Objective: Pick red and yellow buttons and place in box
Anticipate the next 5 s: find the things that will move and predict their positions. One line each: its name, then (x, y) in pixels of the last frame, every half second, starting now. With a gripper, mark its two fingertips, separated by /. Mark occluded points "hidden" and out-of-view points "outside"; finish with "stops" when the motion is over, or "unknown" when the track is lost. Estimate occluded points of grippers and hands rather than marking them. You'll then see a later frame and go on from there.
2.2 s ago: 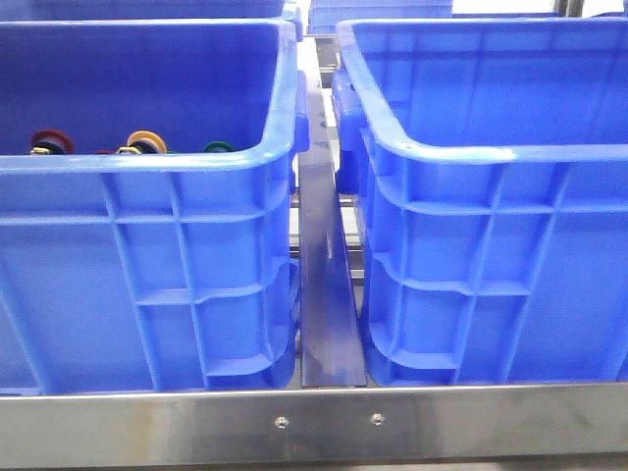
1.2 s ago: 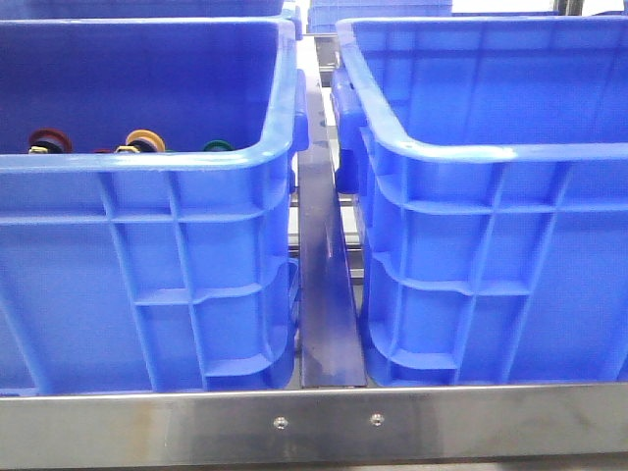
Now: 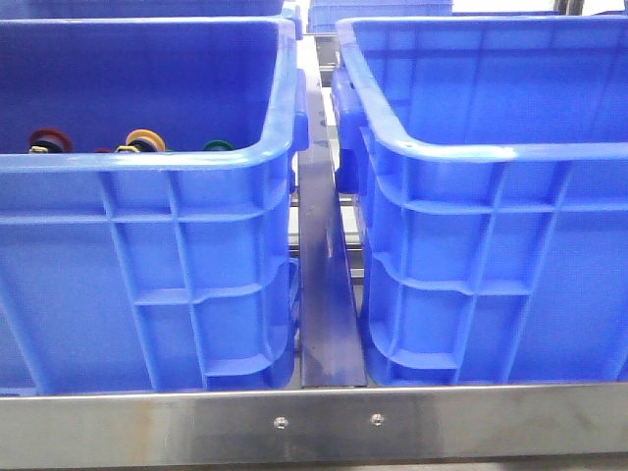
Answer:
red push button: (48, 147) (48, 147) (48, 147) (48, 147) (120, 99) (192, 50) (260, 12) (311, 14) stops
left gripper: outside (0, 132)/(25, 125) (9, 159)/(41, 151) (20, 177)/(49, 171) (98, 115)/(130, 110) (177, 54)/(210, 49) (250, 5)/(285, 0) (299, 5)/(339, 0) stops

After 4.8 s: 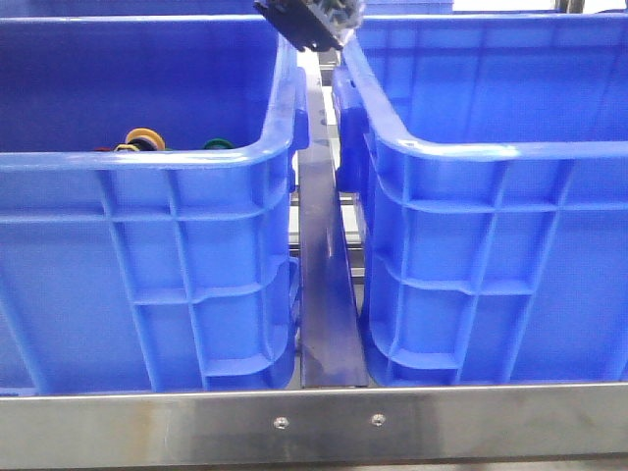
red push button: (310, 15) (310, 15) (310, 15) (324, 7) (332, 2) hidden (509, 107) (506, 136) (512, 131) (516, 128) (516, 128)
left gripper: (299, 5)/(339, 0) (299, 5)/(339, 0) (299, 5)/(339, 0) (280, 8)/(342, 0) (269, 10)/(343, 0) outside outside outside outside outside (0, 57)/(69, 47)
right gripper: outside outside outside outside outside outside (488, 80)/(518, 83) (487, 110)/(526, 112) (501, 84)/(560, 86) (512, 64)/(587, 65) outside

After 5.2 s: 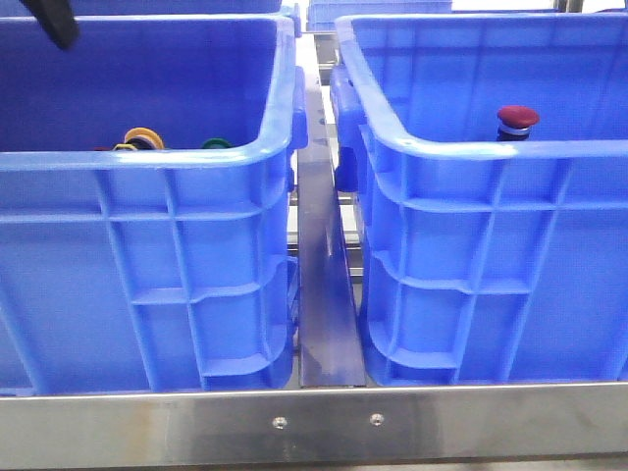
yellow push button: (141, 147) (141, 147) (141, 147) (141, 147) (119, 61) (139, 16) (224, 30) (292, 41) (337, 49) (448, 68) (559, 87)
left gripper: (0, 57)/(69, 47) (46, 144)/(132, 136) (78, 175)/(152, 169) (110, 172)/(139, 166) (95, 67)/(128, 62) (124, 12)/(160, 8) (219, 31)/(255, 29) (294, 47)/(332, 45) (291, 47)/(331, 43) (282, 47)/(331, 38) (272, 46)/(330, 33)
right gripper: outside outside outside outside outside outside outside (402, 22)/(406, 0) (366, 29)/(371, 0) outside outside

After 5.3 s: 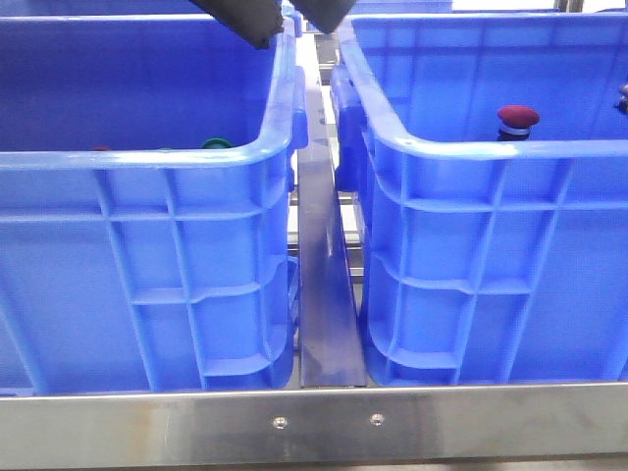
yellow push button: (625, 98) (612, 128) (619, 129) stops
left gripper: (267, 46)/(330, 30) (272, 45)/(337, 26) (272, 41)/(337, 20) (267, 25)/(334, 3) outside outside outside outside outside outside outside
right gripper: outside (608, 97)/(626, 101) (601, 113)/(626, 116) (597, 84)/(626, 86) outside outside outside outside outside outside outside

